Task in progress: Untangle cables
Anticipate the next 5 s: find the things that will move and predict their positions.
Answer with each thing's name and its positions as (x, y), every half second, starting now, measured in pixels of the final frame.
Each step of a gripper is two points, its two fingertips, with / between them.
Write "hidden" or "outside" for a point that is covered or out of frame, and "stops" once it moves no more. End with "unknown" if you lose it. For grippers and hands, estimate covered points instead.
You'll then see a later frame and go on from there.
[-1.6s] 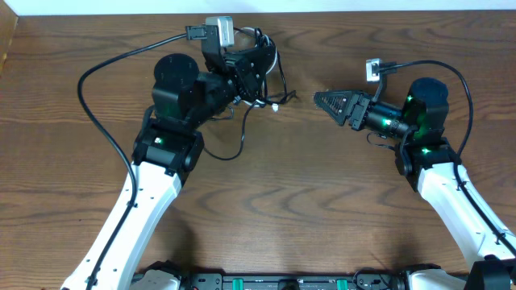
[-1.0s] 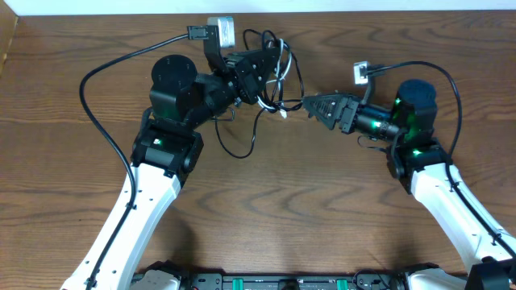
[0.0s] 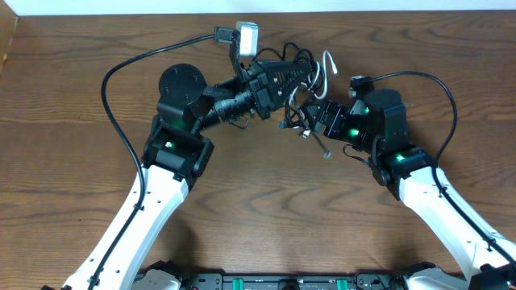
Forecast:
black cable: (290, 89) (295, 88) (296, 87) (293, 89) (249, 110) (249, 114) (267, 122) (284, 130) (302, 114) (339, 85) (333, 93)
white cable: (310, 88) (320, 88) (329, 90) (327, 111) (273, 130) (266, 130) (284, 134) (302, 143) (313, 127) (335, 94) (334, 101)
robot's left gripper: (308, 66)/(309, 66) (282, 54)/(282, 55) (256, 55)/(256, 55) (251, 66)/(251, 66) (245, 60)/(246, 61) (243, 62)/(244, 62) (282, 80)/(282, 81) (307, 94)/(307, 95) (300, 85)/(309, 100) (295, 83)/(311, 104) (271, 90)/(298, 104)
robot's right gripper: (306, 105)/(328, 113) (328, 105)/(353, 116) (350, 100)/(375, 115) (348, 100)/(373, 112) (333, 110)/(358, 109) (325, 104)/(342, 97) (300, 108)/(312, 102) (300, 105)/(308, 101) (323, 80)/(323, 80) (355, 58)/(355, 58) (351, 65)/(351, 65)

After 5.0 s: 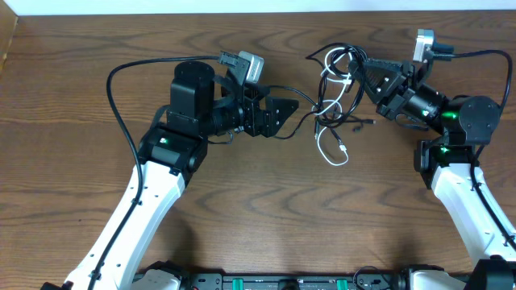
black cable: (333, 93) (330, 100) (327, 107) (322, 118) (316, 131) (306, 139) (300, 124) (267, 128) (253, 129) stops
white cable: (334, 101) (333, 106) (332, 110) (331, 115) (329, 119) (316, 127) (307, 114) (271, 120) (257, 122) stops
robot's left gripper: (271, 90)/(298, 104) (291, 101)/(314, 115) (320, 121)/(325, 145) (326, 126)/(320, 160) (301, 86)/(323, 110) (290, 93)/(316, 110) (250, 92)/(280, 98) (220, 88)/(231, 87) (210, 89)/(233, 88) (204, 96)/(237, 95) (200, 98)/(241, 97)
robot's right gripper: (351, 65)/(351, 65) (346, 75)/(346, 75) (344, 81)/(344, 81) (347, 82)/(347, 82) (343, 102)/(343, 102) (330, 104)/(330, 104) (341, 95)/(341, 95) (365, 85)/(367, 76) (359, 91)/(361, 72) (315, 116)/(329, 104) (276, 137)/(301, 125)

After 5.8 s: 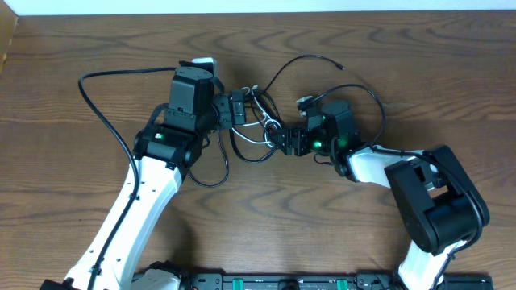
black cable: (253, 129) (250, 129) (247, 128) (247, 127) (253, 110) (270, 69) (276, 94) (287, 104) (279, 120) (286, 117) (302, 117)
white cable: (257, 122) (253, 122) (250, 122) (249, 121) (253, 104) (266, 64) (277, 90) (294, 97) (281, 112) (298, 110) (316, 110)
robot's left gripper: (200, 98)/(241, 97) (200, 98)/(241, 97) (200, 98)/(241, 97) (200, 98)/(241, 97) (200, 98)/(241, 97) (200, 98)/(241, 97) (202, 96)/(242, 94) (269, 84)/(298, 102) (216, 88)/(257, 95) (193, 98)/(235, 101) (214, 102)/(254, 108)
robot's right gripper: (270, 135)/(287, 131) (260, 139)/(269, 136) (262, 138)/(275, 134) (260, 137)/(260, 137) (270, 105)/(270, 105) (299, 74)/(299, 74) (300, 95)/(300, 95) (320, 91)/(320, 91) (318, 104)/(318, 104) (342, 97)/(342, 97) (361, 92)/(361, 92)

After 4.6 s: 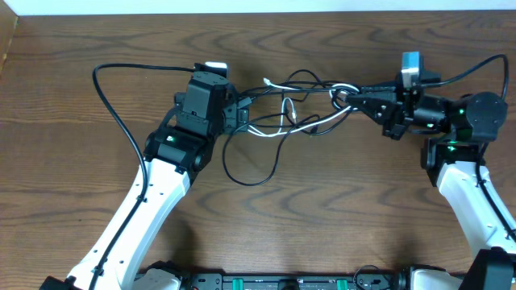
black cable: (288, 115) (306, 117) (316, 120) (323, 120) (327, 110) (323, 119) (310, 141) (305, 149) (300, 156) (301, 159) (303, 160)
white cable: (303, 109) (319, 110) (327, 111) (332, 109) (338, 97) (330, 109) (311, 132) (304, 142) (298, 152) (297, 155) (298, 157)
robot's left gripper: (196, 98)/(238, 102) (222, 101)/(261, 110) (250, 103)/(281, 123) (266, 110)/(292, 135) (252, 129)/(280, 150) (257, 109)/(284, 136) (275, 106)/(295, 146) (269, 96)/(287, 142) (279, 101)/(294, 148) (289, 128)/(290, 130) (291, 129)/(292, 131)
robot's right gripper: (348, 96)/(348, 95) (364, 90)/(364, 90) (366, 88)/(366, 88) (364, 91)/(364, 91) (373, 72)/(373, 72) (349, 93)/(349, 93) (331, 118)/(331, 118) (331, 122)/(331, 122) (316, 132)/(316, 132) (316, 131)/(316, 131) (319, 135)/(318, 107)

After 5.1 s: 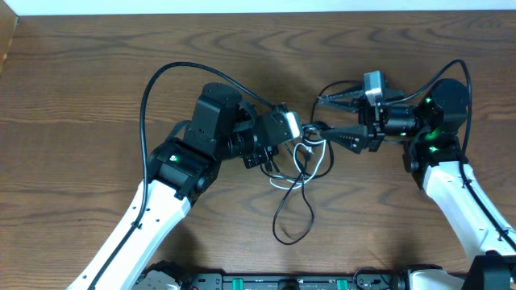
black cable: (303, 160) (309, 153) (314, 147) (315, 147) (322, 149) (322, 144) (322, 138) (321, 133) (320, 128) (315, 129) (314, 129)
white cable: (298, 158) (301, 151) (304, 145) (306, 145) (310, 150) (310, 141) (311, 133) (311, 127) (311, 123) (308, 125) (307, 128)
robot's left gripper: (289, 127)/(289, 129) (278, 114)/(279, 116) (292, 117)/(292, 119) (292, 117)/(293, 119) (302, 127)/(302, 129) (284, 108)/(293, 128) (278, 97)/(300, 139) (279, 89)/(312, 118) (283, 95)/(319, 113) (291, 96)/(323, 101) (294, 95)/(319, 98)
robot's right gripper: (322, 132)/(322, 104) (334, 121)/(337, 96) (335, 111)/(335, 109) (335, 114)/(336, 107) (325, 116)/(325, 116) (323, 117)/(323, 117) (325, 105)/(325, 105) (330, 90)/(330, 90) (330, 90)/(330, 90) (323, 94)/(323, 94) (322, 95)/(322, 95)

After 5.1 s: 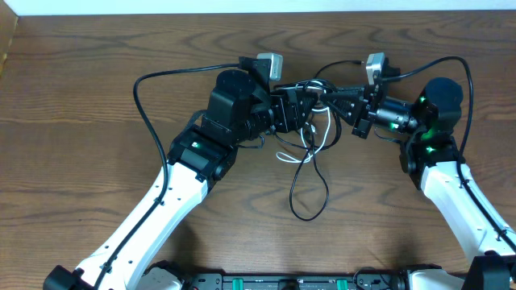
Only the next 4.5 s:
black cable: (314, 129) (313, 131) (307, 130) (303, 131) (300, 129) (293, 118) (290, 118) (304, 129) stops
white cable: (307, 128) (306, 126) (302, 124) (299, 127) (295, 123) (286, 111) (281, 112) (298, 122) stops
robot's left gripper: (293, 94)/(317, 96) (303, 93)/(306, 94) (304, 93)/(305, 94) (302, 97)/(304, 97) (295, 96)/(296, 96) (283, 91)/(284, 91) (274, 90)/(275, 89) (295, 101)/(296, 101) stops
robot's right gripper: (322, 96)/(322, 96) (315, 103)/(315, 103) (312, 108)/(315, 97) (318, 99)/(318, 99) (319, 98)/(319, 98) (329, 105)/(329, 105) (333, 93)/(343, 78) (314, 103)/(321, 86) (316, 98)/(316, 98) (315, 101)/(317, 96)

